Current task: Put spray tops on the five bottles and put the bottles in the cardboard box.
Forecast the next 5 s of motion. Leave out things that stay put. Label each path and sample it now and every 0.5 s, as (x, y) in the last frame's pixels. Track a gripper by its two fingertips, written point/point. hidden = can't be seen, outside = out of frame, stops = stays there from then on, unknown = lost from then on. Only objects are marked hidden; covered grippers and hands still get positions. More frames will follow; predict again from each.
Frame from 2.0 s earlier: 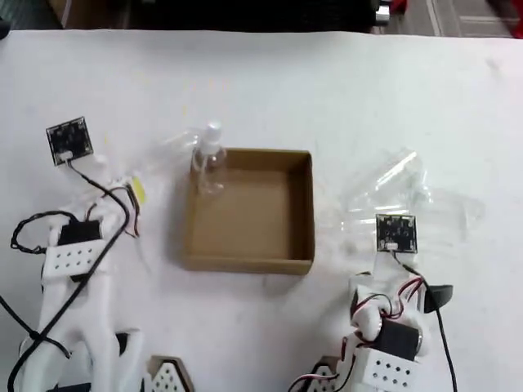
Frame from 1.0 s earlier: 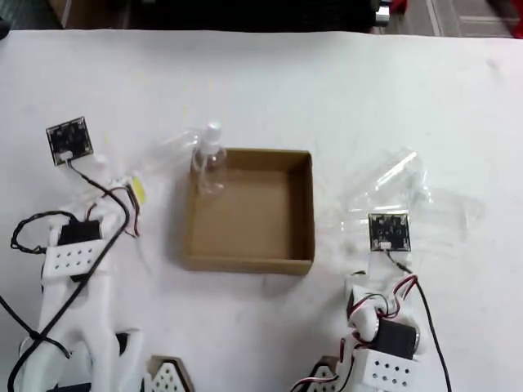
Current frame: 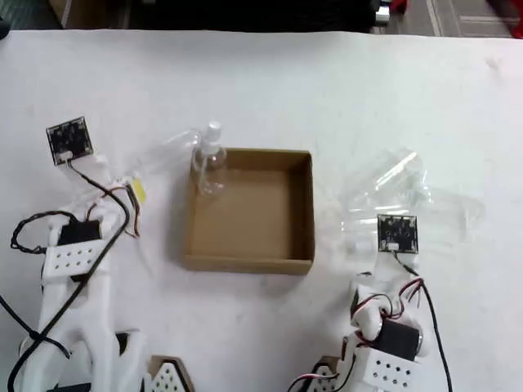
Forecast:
clear plastic bottle: (166, 153) (166, 153) (166, 153) (166, 153) (166, 153) (166, 153) (167, 152) (158, 140) (114, 96) (98, 71) (82, 139)
left gripper: (143, 203)/(132, 205) (143, 203)/(132, 205) (143, 202)/(129, 202) (142, 201)/(126, 199) (150, 182)/(130, 169) (164, 161)/(141, 136) (177, 163)/(157, 137) (169, 160)/(150, 134) (130, 115)/(103, 96) (110, 101)/(76, 93) (119, 151)/(68, 152)

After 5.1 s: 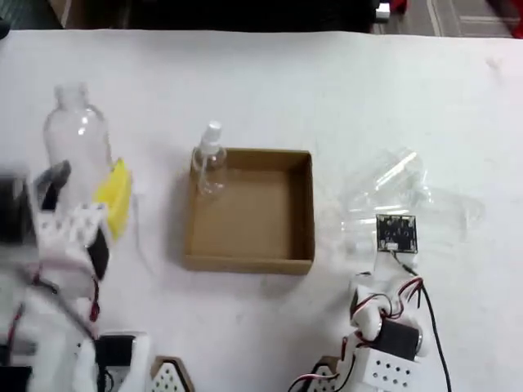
clear plastic bottle: (79, 150) (117, 142) (142, 159) (159, 171) (163, 172) (163, 172) (163, 172) (165, 173) (167, 174) (185, 186) (212, 207)
left gripper: (121, 158)/(67, 161) (154, 141)/(110, 145) (178, 160)/(135, 159) (194, 171)/(151, 168) (197, 173)/(154, 170) (198, 175)/(155, 171) (198, 175)/(155, 171) (200, 176)/(157, 171) (202, 177)/(160, 172) (217, 192)/(176, 181) (240, 216)/(201, 195)

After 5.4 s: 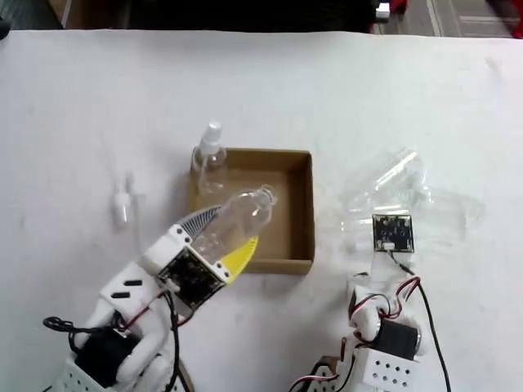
left gripper: (258, 236)/(221, 207) (258, 236)/(221, 207) (258, 236)/(221, 207) (258, 236)/(221, 207) (261, 232)/(222, 204) (263, 230)/(224, 202) (263, 234)/(227, 201) stops
right gripper: (377, 276)/(389, 278) (380, 249)/(393, 251) (387, 204)/(400, 206) (424, 167)/(436, 167) (352, 170)/(366, 163) (287, 174)/(310, 159) (258, 180)/(307, 160) (255, 192)/(300, 175) (254, 194)/(278, 181) (250, 194)/(270, 181) (242, 194)/(266, 177)

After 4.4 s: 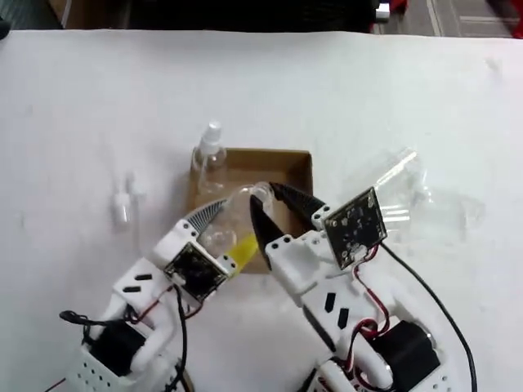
clear plastic bottle: (236, 218) (237, 217) (236, 219) (238, 226) (237, 229) (237, 223) (238, 222) (248, 264) (265, 325) stops
left gripper: (262, 232)/(227, 199) (261, 234)/(228, 200) (261, 235)/(227, 200) (262, 242)/(228, 209) (263, 249)/(224, 219) (261, 239)/(220, 213) (262, 236)/(221, 212) (265, 253)/(221, 218) (238, 249)/(191, 213) (158, 184)/(118, 182) (113, 168)/(100, 170)
right gripper: (253, 194)/(270, 183) (242, 194)/(268, 176) (241, 194)/(260, 180) (243, 197)/(259, 187) (243, 193)/(257, 186) (261, 178)/(270, 176) (259, 179)/(268, 175) (253, 188)/(261, 184) (252, 201)/(258, 199) (261, 213)/(267, 209) (243, 273)/(252, 261)

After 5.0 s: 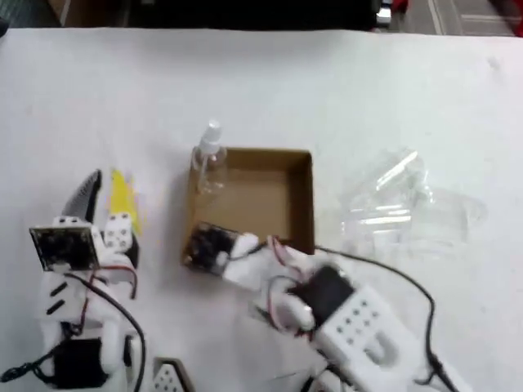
clear plastic bottle: (261, 325) (261, 325) (261, 325) (261, 325) (261, 325) (266, 326) (272, 325) (268, 316) hidden hidden hidden
left gripper: (113, 168)/(100, 170) (94, 165)/(81, 169) stops
right gripper: (243, 273)/(252, 261) (244, 297)/(256, 276) (247, 302)/(266, 273) (248, 302)/(272, 274) (245, 305)/(270, 277) (245, 307)/(269, 281) (242, 307)/(260, 287) (239, 294)/(252, 279) (235, 279)/(247, 268) (238, 235)/(251, 224) (241, 152)/(255, 148)

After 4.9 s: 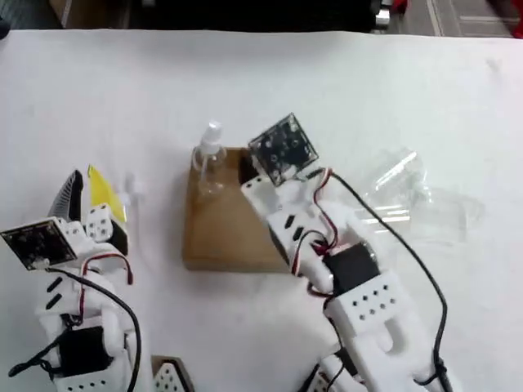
right gripper: (244, 154)/(257, 149) (232, 148)/(248, 143) (236, 141)/(249, 137) (239, 134)/(250, 131) (243, 127)/(252, 125) (241, 124)/(250, 122) (241, 123)/(250, 121) (238, 126)/(252, 122) (234, 128)/(254, 124) (231, 129)/(257, 124) (233, 123)/(261, 117)

